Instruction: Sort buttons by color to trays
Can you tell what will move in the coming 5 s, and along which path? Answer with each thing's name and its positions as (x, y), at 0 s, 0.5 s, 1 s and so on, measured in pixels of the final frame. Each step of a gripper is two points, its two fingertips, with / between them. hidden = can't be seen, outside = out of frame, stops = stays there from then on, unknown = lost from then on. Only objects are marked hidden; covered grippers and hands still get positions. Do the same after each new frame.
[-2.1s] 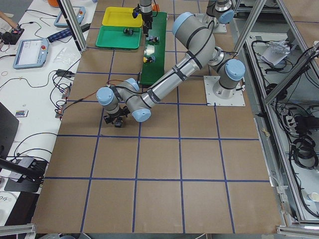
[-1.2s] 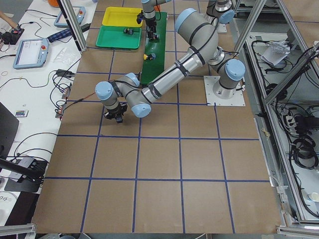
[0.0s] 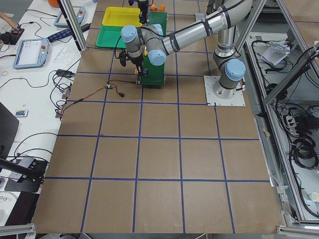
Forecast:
green-capped button: (144, 19) (138, 24) (133, 29) (127, 33) stops
yellow-capped button: (150, 52) (150, 51) (150, 49) (151, 47) (151, 46) (151, 44) (151, 43) (151, 41) (151, 39) (151, 38) hidden
yellow-capped button: (142, 72) (145, 71) (148, 69) (151, 68) (152, 66) (152, 65) (152, 63) (152, 61) (153, 59) (153, 57) (153, 56)
robot's left gripper: (143, 75)/(142, 70) (151, 72)/(149, 67) (152, 73)/(150, 68) (149, 66)/(146, 56) (147, 44)/(146, 34) (150, 43)/(149, 33) (150, 43)/(149, 33) (150, 43)/(150, 34) stops
robot's right gripper: (143, 24)/(145, 21) (131, 24)/(133, 21) (125, 30)/(127, 27) (126, 33)/(127, 29) (129, 24)/(132, 18) (144, 13)/(147, 6) (150, 23)/(152, 16) (153, 32)/(154, 26) (154, 38)/(156, 31) (154, 41)/(155, 34) (152, 41)/(153, 36)

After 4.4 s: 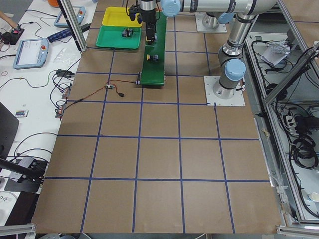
yellow-capped button: (153, 58) (153, 56) (153, 54) (153, 53) (153, 51) (153, 50) (154, 48) (154, 47) (154, 45) (154, 44) (154, 42)
robot's right gripper: (154, 40)/(155, 33) (152, 41)/(153, 35) (150, 37)/(151, 34) (139, 18)/(140, 15) (132, 10)/(134, 7) (132, 12)/(133, 10) (130, 11)/(134, 5) outside (152, 4)/outside (156, 17)/(158, 10) (154, 27)/(156, 20)

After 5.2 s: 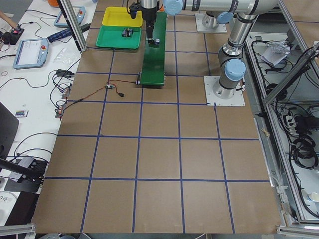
robot's right gripper: (153, 29)/(155, 23) (153, 37)/(154, 30) (153, 41)/(154, 34) (153, 40)/(154, 35) (151, 34)/(152, 31) (139, 13)/(140, 10) (133, 8)/(134, 5) (131, 13)/(132, 10) (133, 11)/(135, 5) outside outside

